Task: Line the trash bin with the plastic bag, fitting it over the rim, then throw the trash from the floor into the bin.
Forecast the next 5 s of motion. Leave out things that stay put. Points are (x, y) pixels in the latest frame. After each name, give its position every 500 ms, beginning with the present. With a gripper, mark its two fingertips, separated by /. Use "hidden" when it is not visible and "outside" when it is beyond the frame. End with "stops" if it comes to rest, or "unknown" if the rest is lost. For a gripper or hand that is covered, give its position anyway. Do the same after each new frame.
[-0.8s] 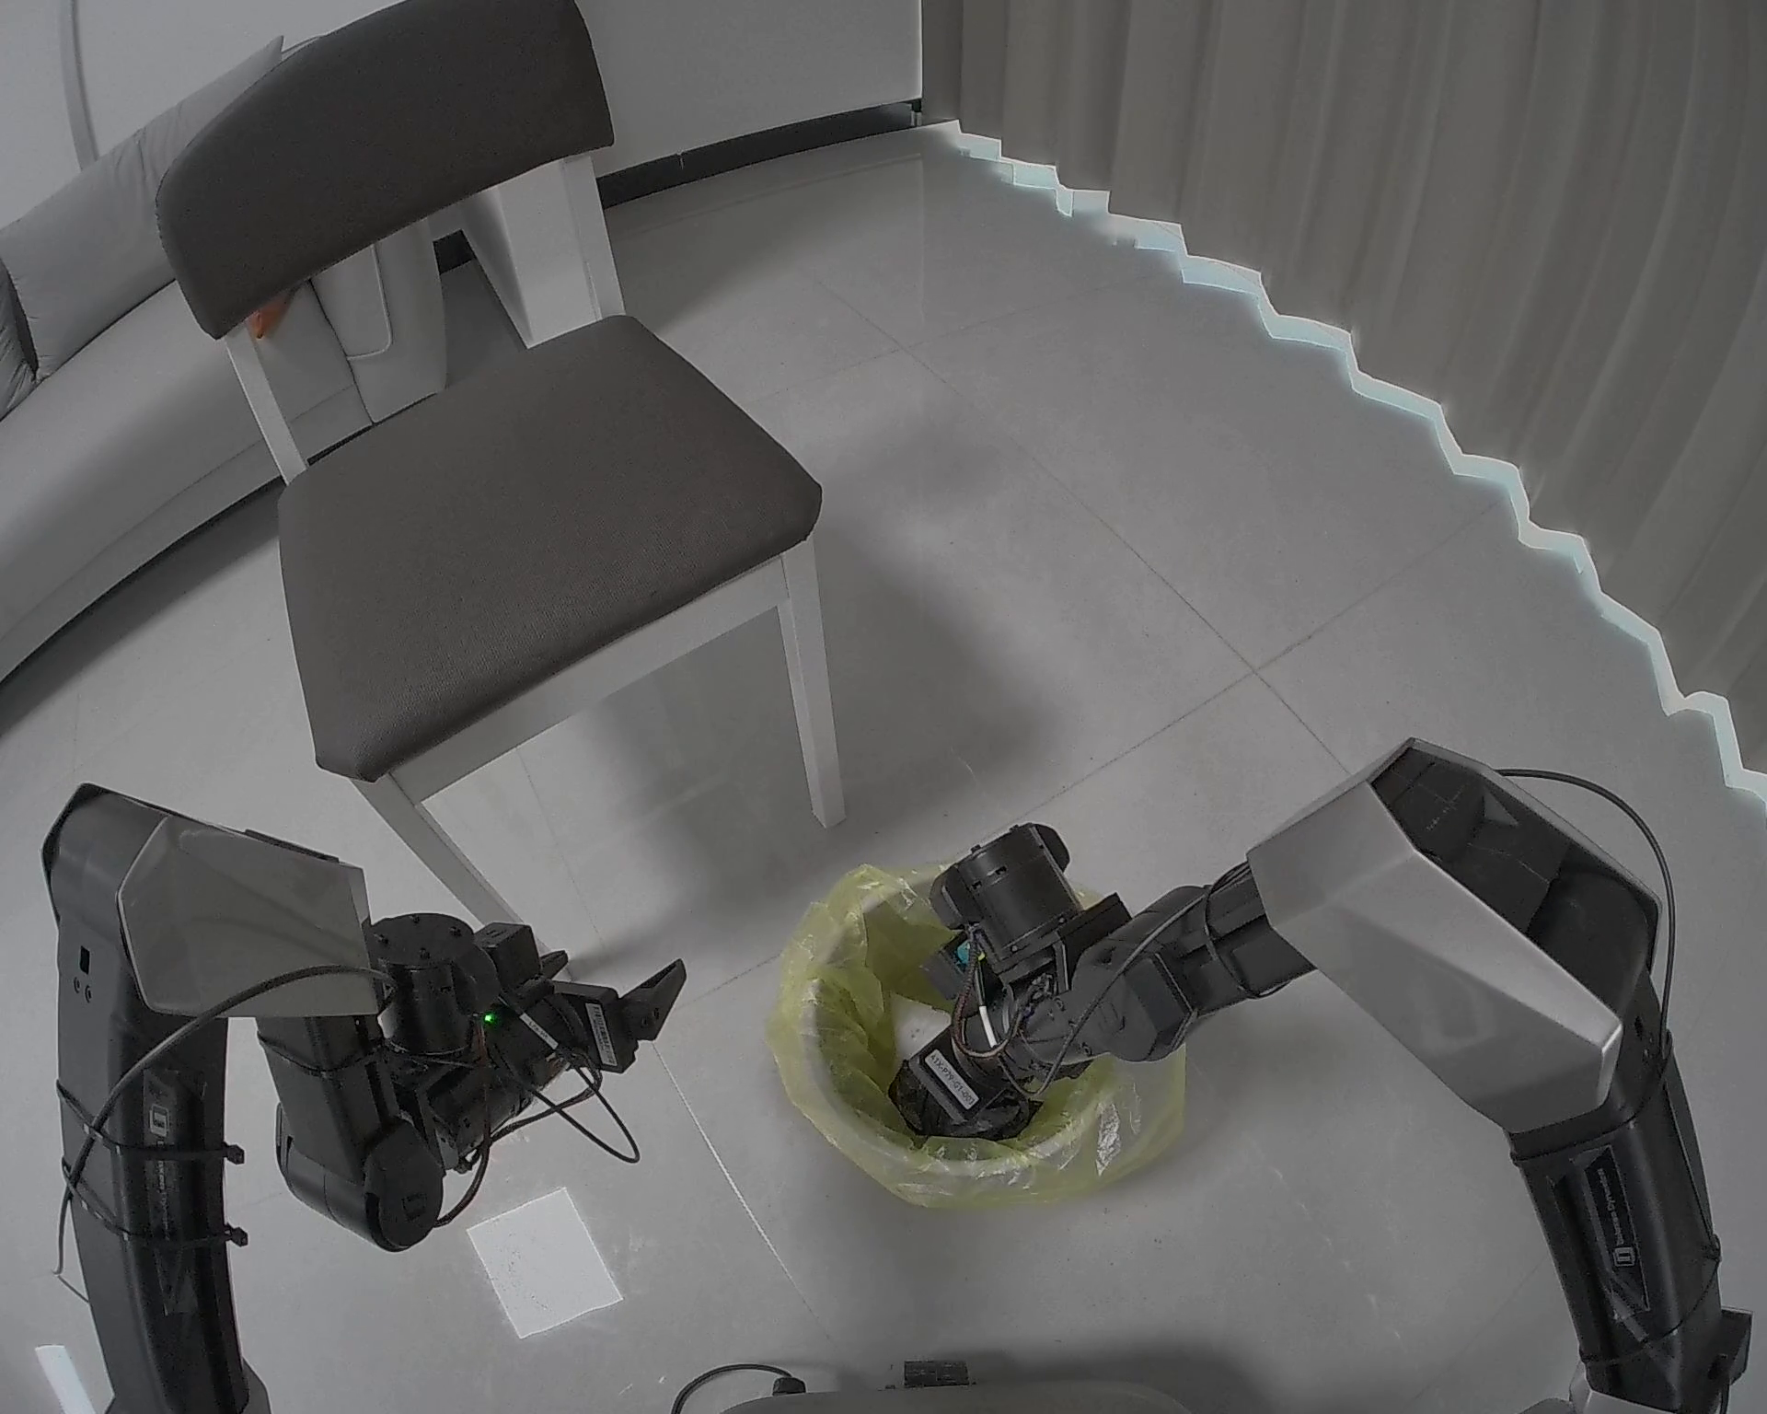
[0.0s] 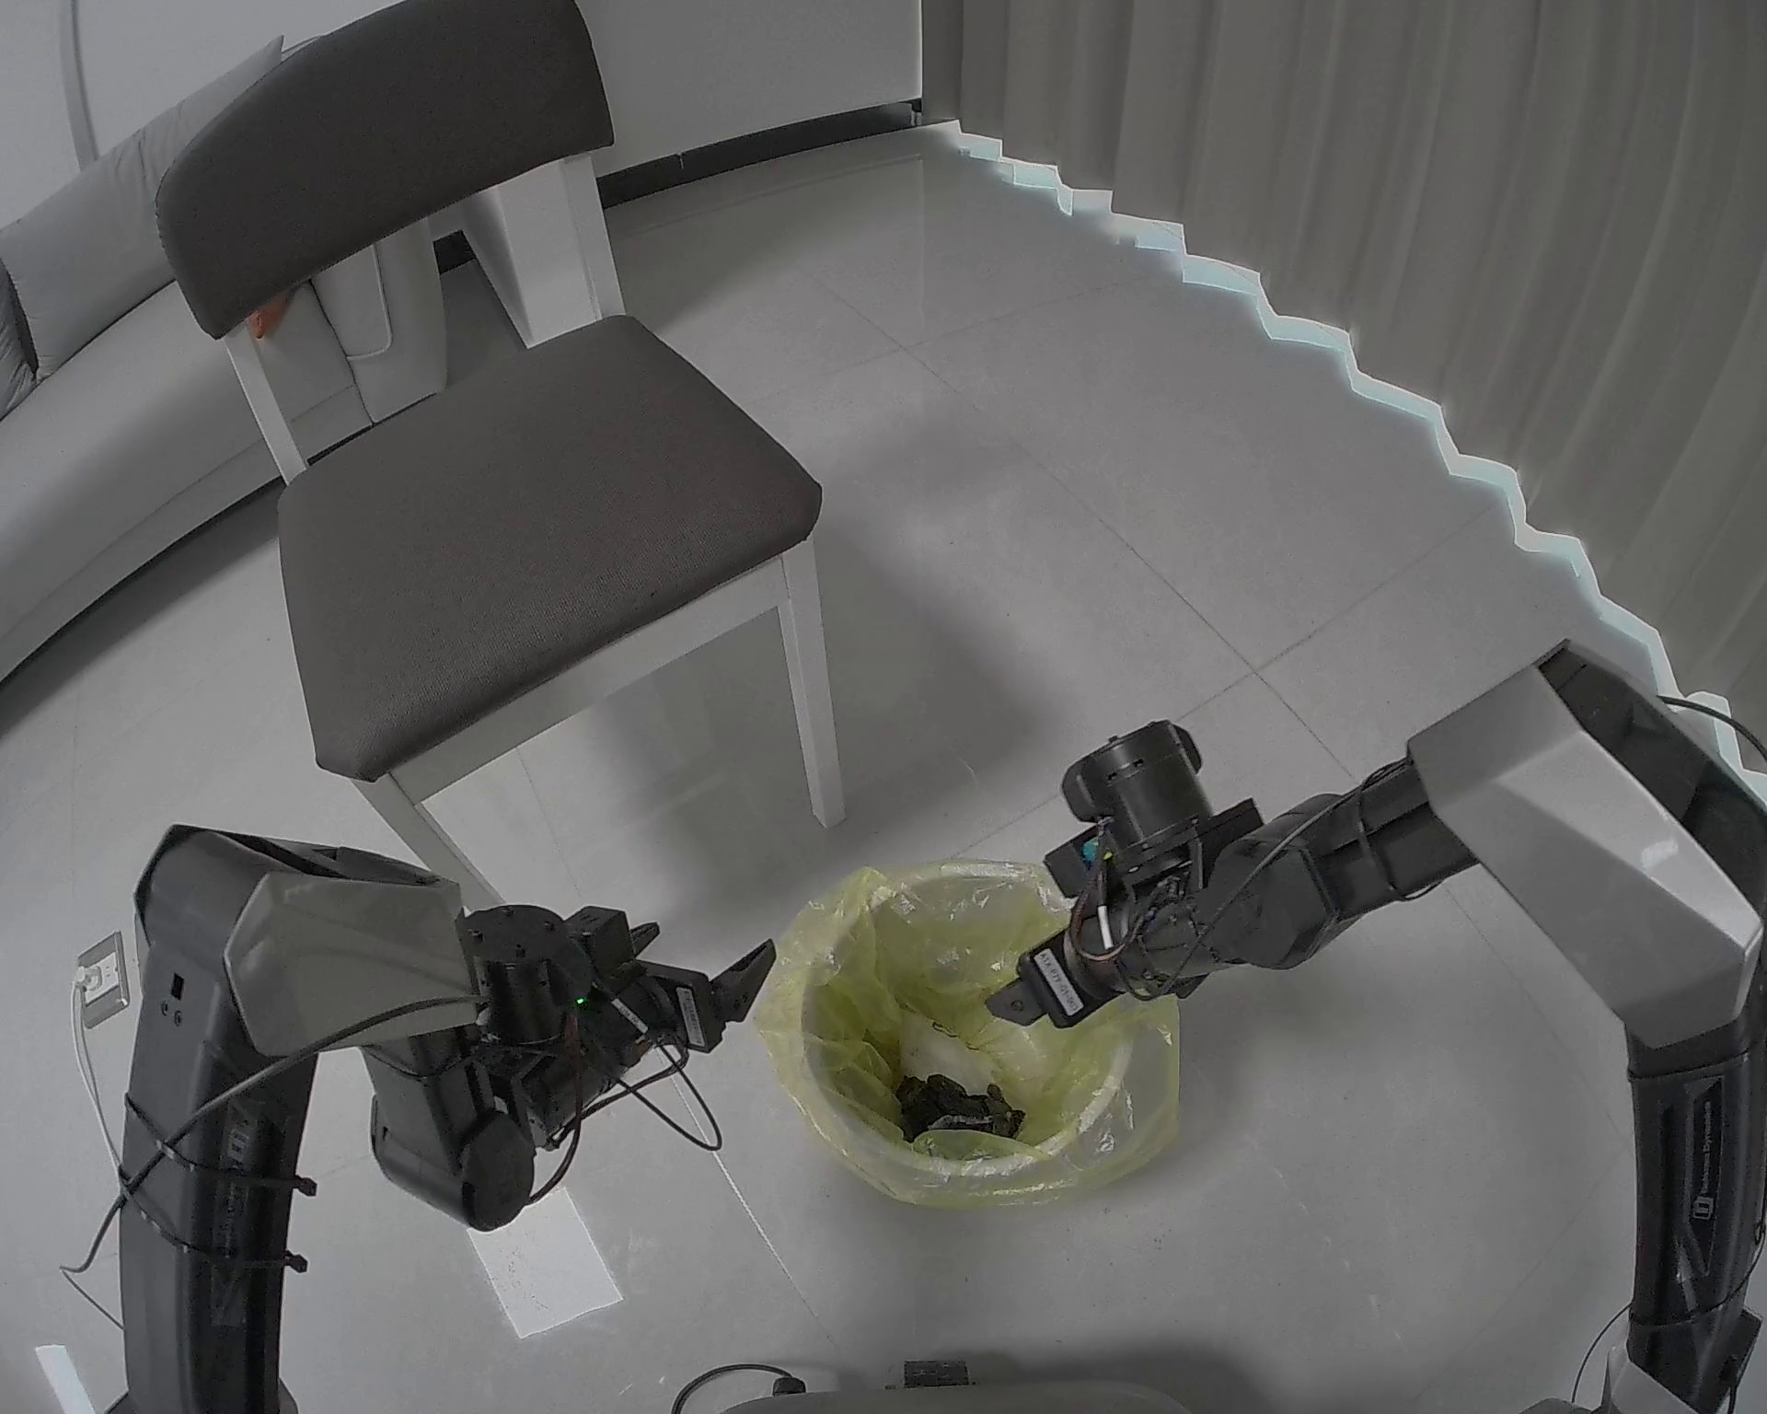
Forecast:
robot's left gripper: (661, 936)/(771, 957) (703, 931)/(805, 947) (706, 913)/(807, 931) (691, 888)/(795, 904) (664, 858)/(773, 879) (553, 726)/(674, 754) (316, 678)/(428, 706) (42, 913)/(94, 994) (55, 1146)/(172, 1211) (88, 1185)/(211, 1248) (87, 1184)/(212, 1249)
robot's right gripper: (994, 996)/(1103, 928) (1142, 949)/(1246, 886) (1170, 986)/(1267, 923) (1129, 1018)/(1220, 954) (1244, 956)/(1340, 895) (1424, 802)/(1535, 746) (1709, 784)/outside outside (1681, 1165)/outside (1667, 1184)/(1764, 1118) (1671, 1180)/(1764, 1120)

